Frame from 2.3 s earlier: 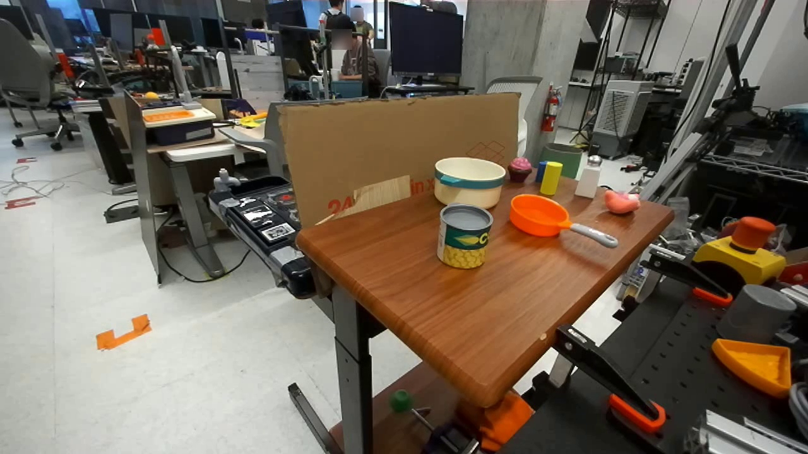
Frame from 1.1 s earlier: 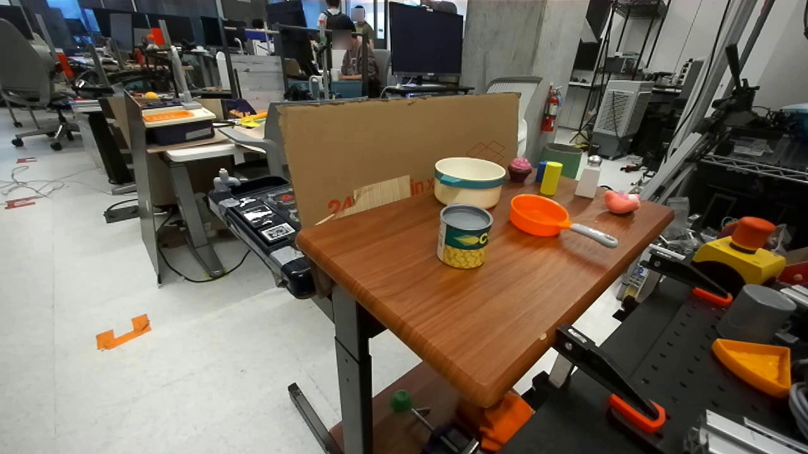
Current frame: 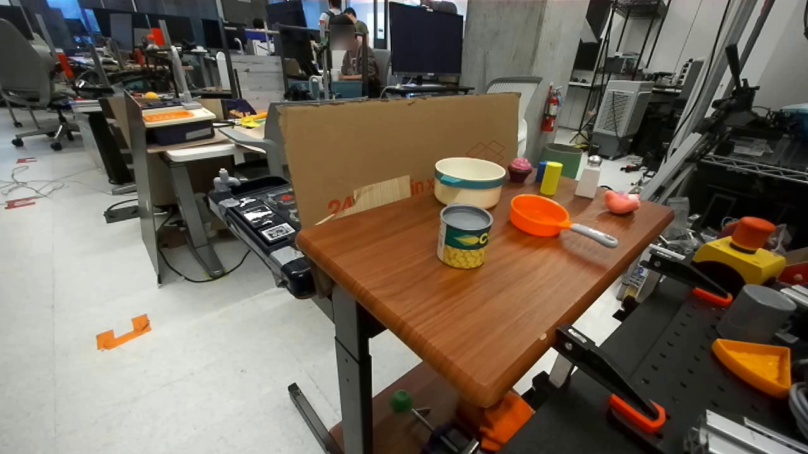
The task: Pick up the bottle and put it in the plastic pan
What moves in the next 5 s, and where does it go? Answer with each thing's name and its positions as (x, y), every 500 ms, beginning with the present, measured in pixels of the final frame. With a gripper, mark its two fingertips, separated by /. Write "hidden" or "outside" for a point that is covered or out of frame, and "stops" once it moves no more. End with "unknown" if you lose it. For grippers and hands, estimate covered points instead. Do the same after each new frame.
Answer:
gripper: outside outside outside outside outside/(655, 1) (672, 29)/(643, 33) (671, 56)/(644, 62) (681, 81)/(655, 91) (683, 82)/(655, 90) (664, 77)/(629, 83) (638, 67)/(604, 76)

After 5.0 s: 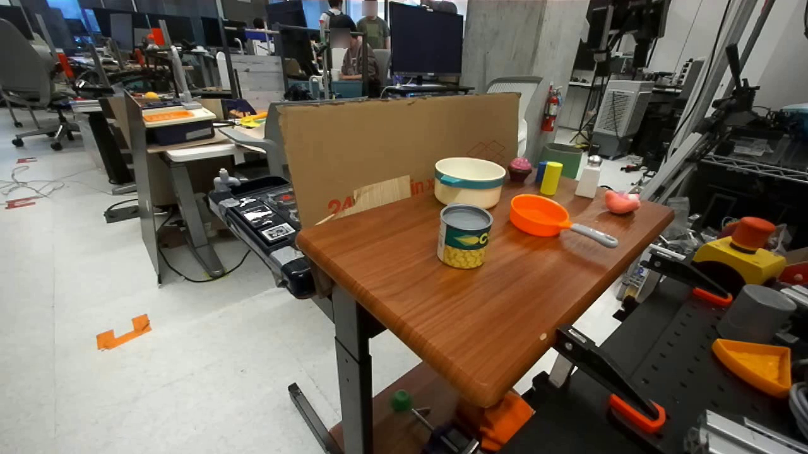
gripper: (638, 67)/(604, 76) (629, 80)/(597, 85) (638, 107)/(608, 114) (642, 115)/(613, 124) (633, 104)/(603, 114) (640, 107)/(613, 116) (638, 103)/(610, 112) (637, 103)/(612, 114) (634, 100)/(609, 110) (640, 114)/(615, 125) (640, 125)/(617, 137)

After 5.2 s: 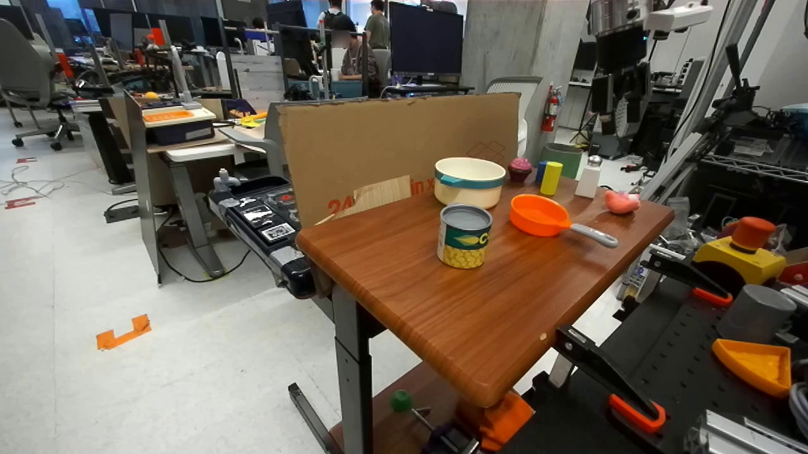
gripper: (633, 122)/(610, 134) (620, 115)/(599, 124) (621, 115)/(600, 124) (621, 115)/(600, 124) (620, 116)/(599, 124) (611, 126)/(593, 134) (597, 134)/(584, 143) (592, 135)/(582, 145) (590, 145)/(584, 157) (593, 155)/(588, 168) (597, 159)/(595, 173)

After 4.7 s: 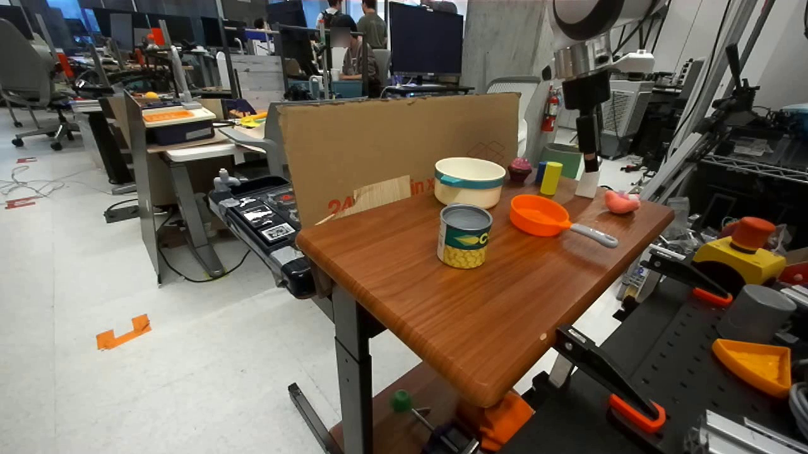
white bottle with silver cap: (588, 178) (588, 178) (588, 178) (589, 178) (585, 174) (576, 165) (571, 159) (574, 163) (578, 164) (579, 165) (570, 168)
gripper: (596, 157)/(593, 171) (598, 159)/(595, 173) (598, 167)/(596, 174) (597, 169)/(596, 174) (594, 164)/(593, 169) (581, 150)/(580, 155) (576, 151)/(577, 156) (579, 153)/(582, 159) (584, 153)/(588, 161) (584, 153)/(589, 162) (574, 159)/(574, 165)

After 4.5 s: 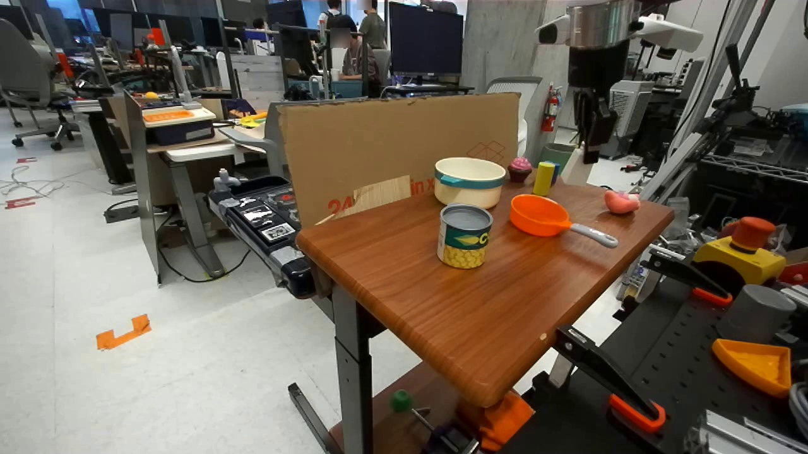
white bottle with silver cap: (579, 165) (571, 168) (562, 170) (560, 182) (561, 186) (558, 186) (558, 183) (560, 183) (564, 192) (561, 197) (561, 199)
gripper: (584, 153)/(590, 161) (575, 159)/(575, 165) (571, 162)/(570, 168) (567, 171)/(569, 178) (569, 175)/(573, 183) (567, 175)/(571, 183) (565, 170)/(570, 179) (565, 170)/(571, 179) (569, 180)/(576, 189) (568, 187)/(574, 196) (564, 180)/(578, 197)

